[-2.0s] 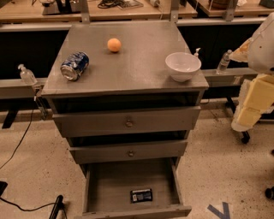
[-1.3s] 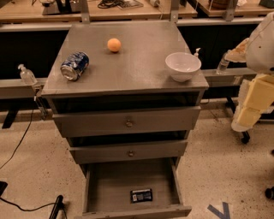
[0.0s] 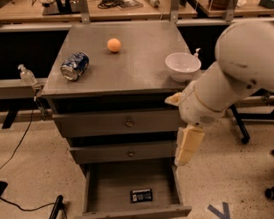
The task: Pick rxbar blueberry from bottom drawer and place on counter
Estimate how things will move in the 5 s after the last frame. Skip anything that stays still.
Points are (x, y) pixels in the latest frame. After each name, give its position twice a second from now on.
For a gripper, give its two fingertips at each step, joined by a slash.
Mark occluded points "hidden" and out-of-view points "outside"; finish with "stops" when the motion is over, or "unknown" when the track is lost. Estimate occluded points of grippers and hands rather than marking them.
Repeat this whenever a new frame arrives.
robot gripper: (165, 101)/(179, 164) (148, 114)/(159, 168) (132, 135)/(142, 182) (135, 144)/(144, 190) (138, 154)/(147, 198) (143, 165)/(149, 208) (144, 171)/(147, 211) (143, 170)/(147, 209) (145, 168)/(148, 203) (148, 169)/(149, 199) (149, 172)/(149, 197)

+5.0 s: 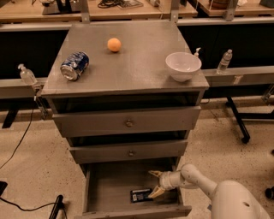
robot gripper: (149, 172)/(149, 197) (148, 174)/(149, 199) (144, 176)/(146, 201) (142, 179)/(144, 201) (141, 184)/(143, 200) (141, 186)/(143, 198) (141, 187)/(143, 198) (140, 183)/(142, 193) (142, 179)/(143, 182) (141, 178)/(141, 180) (140, 180)/(141, 187)

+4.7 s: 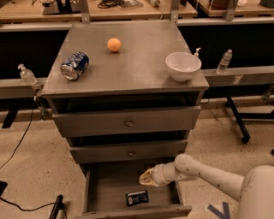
dark blue rxbar snack bar: (137, 198) (137, 198) (137, 198) (137, 198) (137, 198) (137, 198) (137, 198) (137, 198) (136, 196) (136, 193) (136, 189)
robot gripper: (140, 180)/(140, 182) (141, 181)/(141, 189) (142, 180)/(142, 192) (144, 179)/(143, 194) (145, 177)/(144, 195) (144, 180)/(143, 200) (142, 183)/(143, 202) (141, 185)/(142, 201) (140, 186)/(141, 198) (140, 184)/(141, 197) (141, 180)/(141, 192)

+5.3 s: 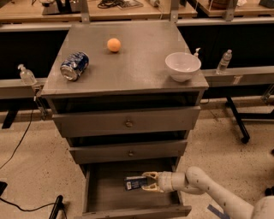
dark blue rxbar snack bar: (136, 183) (136, 179) (134, 177) (131, 163) (136, 137) (147, 106) (153, 89) (151, 86) (149, 75) (138, 71) (128, 67)
robot gripper: (142, 175)/(142, 188) (144, 170)/(143, 185) (142, 167)/(141, 182) (139, 152)/(139, 168) (144, 124)/(144, 142) (158, 91)/(156, 111) (165, 74)/(163, 94) (163, 72)/(160, 90) (161, 62)/(157, 78) (150, 58)/(146, 73) (140, 55)/(135, 68)

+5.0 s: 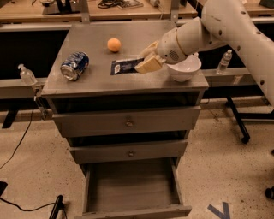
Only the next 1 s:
dark blue rxbar snack bar: (128, 67) (126, 70) (125, 73)
robot gripper: (140, 55)/(135, 68) (138, 59)/(133, 71) (137, 62)/(132, 74)

